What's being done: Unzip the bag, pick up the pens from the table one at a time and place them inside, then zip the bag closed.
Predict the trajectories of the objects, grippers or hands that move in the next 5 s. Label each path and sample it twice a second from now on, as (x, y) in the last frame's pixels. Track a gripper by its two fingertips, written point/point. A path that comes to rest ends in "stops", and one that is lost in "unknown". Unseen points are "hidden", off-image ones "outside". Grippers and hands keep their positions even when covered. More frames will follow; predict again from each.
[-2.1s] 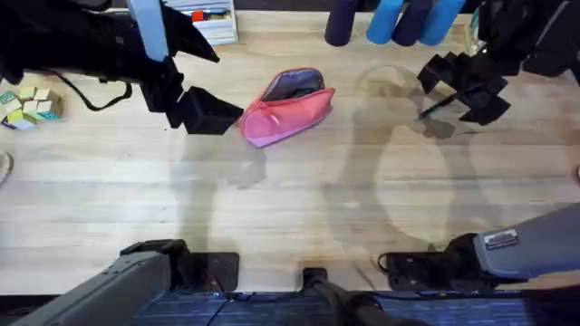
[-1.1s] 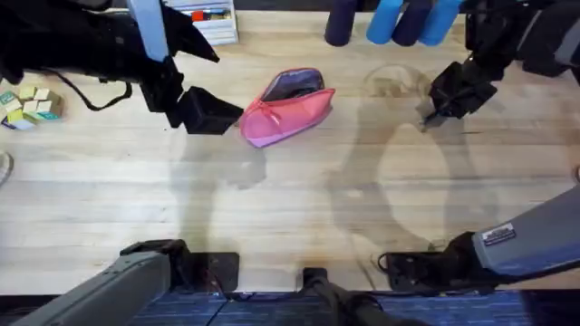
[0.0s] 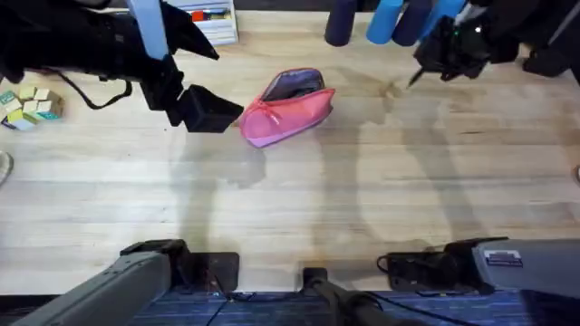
black pen: (429, 62) (385, 48) (355, 48) (343, 36) (327, 34) (307, 51) (296, 65) hidden hidden hidden hidden
robot's right gripper: (427, 61)/(427, 61) (383, 45)/(383, 45) (356, 46)/(356, 46) (344, 28)/(344, 28) (326, 23)/(326, 23) (303, 48)/(303, 48) (299, 77)/(299, 77) (301, 74)/(301, 74) (305, 80)/(305, 79) (295, 91)/(295, 91) (288, 101)/(288, 101)

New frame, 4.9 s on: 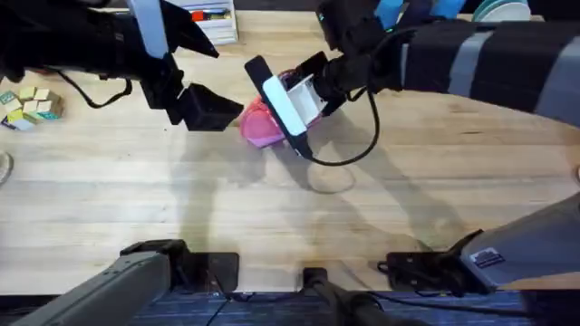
robot's left gripper: (220, 55)/(243, 102) (220, 55)/(243, 102) (219, 53)/(243, 100) (222, 65)/(243, 112) (199, 76)/(218, 126) (211, 98)/(227, 141) (218, 105)/(232, 142) stops
robot's right gripper: (290, 100)/(290, 100) (295, 117)/(277, 85) (295, 118)/(276, 80) (294, 97)/(292, 46) (289, 73)/(311, 20) (283, 49)/(323, 19) (278, 74)/(319, 61) (284, 91)/(324, 78) (274, 106)/(312, 89) (261, 124)/(294, 103) (248, 128)/(280, 106)

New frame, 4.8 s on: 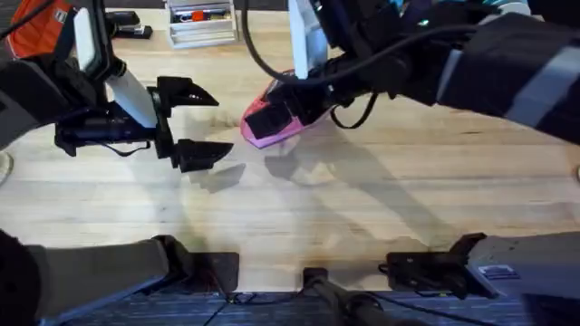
robot's left gripper: (218, 104)/(232, 141) (218, 104)/(232, 141) (218, 103)/(232, 140) (217, 102)/(232, 140) (217, 102)/(231, 139) (217, 102)/(231, 139) (216, 98)/(230, 136) (226, 100)/(238, 138) (242, 100)/(251, 135) (250, 95)/(259, 126) (255, 113)/(255, 113)
robot's right gripper: (253, 123)/(285, 102) (239, 132)/(270, 109) (238, 124)/(271, 105) (248, 118)/(261, 111) (259, 111)/(259, 111) (259, 111)/(259, 111) (258, 98)/(258, 98) stops

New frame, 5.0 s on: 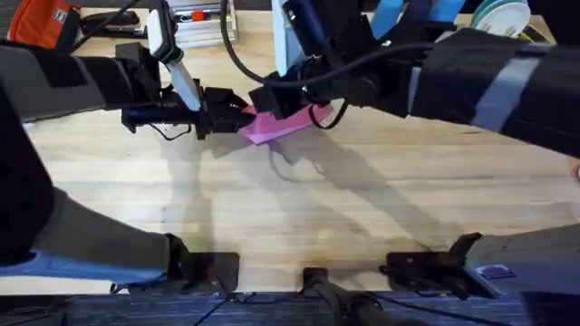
robot's left gripper: (255, 113)/(255, 113) (255, 113)/(255, 113) (255, 113)/(255, 113) (255, 113)/(255, 113) (255, 113)/(255, 113) (250, 99)/(261, 129) (245, 103)/(257, 129) (244, 51)/(256, 89) (261, 68)/(273, 105) (262, 68)/(284, 99) (263, 66)/(285, 96)
robot's right gripper: (259, 97)/(259, 97) (312, 77)/(312, 77) (365, 63)/(365, 63) (365, 61)/(365, 61) (333, 50)/(371, 45) (323, 54)/(360, 44) (329, 52)/(367, 42) (340, 48)/(378, 39) stops

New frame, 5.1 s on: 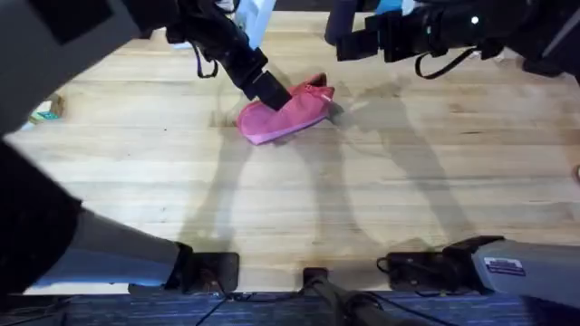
robot's left gripper: (264, 70)/(286, 99) (271, 82)/(291, 107) (283, 96)/(284, 97) stops
robot's right gripper: (340, 47)/(379, 39) (340, 47)/(379, 39) (341, 50)/(379, 42) (327, 75)/(359, 70) (307, 98)/(339, 87) (299, 102)/(333, 95) (297, 94)/(331, 93) (297, 92)/(323, 94) (295, 93)/(317, 95) (307, 94)/(312, 94) (311, 91)/(311, 91)

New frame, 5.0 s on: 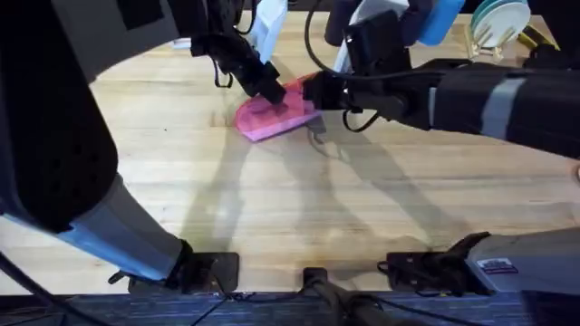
robot's right gripper: (311, 91)/(311, 91) (335, 73)/(335, 73) (342, 67)/(342, 67) (336, 53)/(344, 51) (311, 74)/(343, 48) (316, 83)/(341, 42) (320, 102)/(339, 60) (314, 115)/(325, 74) (311, 109)/(318, 72) (308, 105)/(313, 75) (306, 98)/(309, 82)

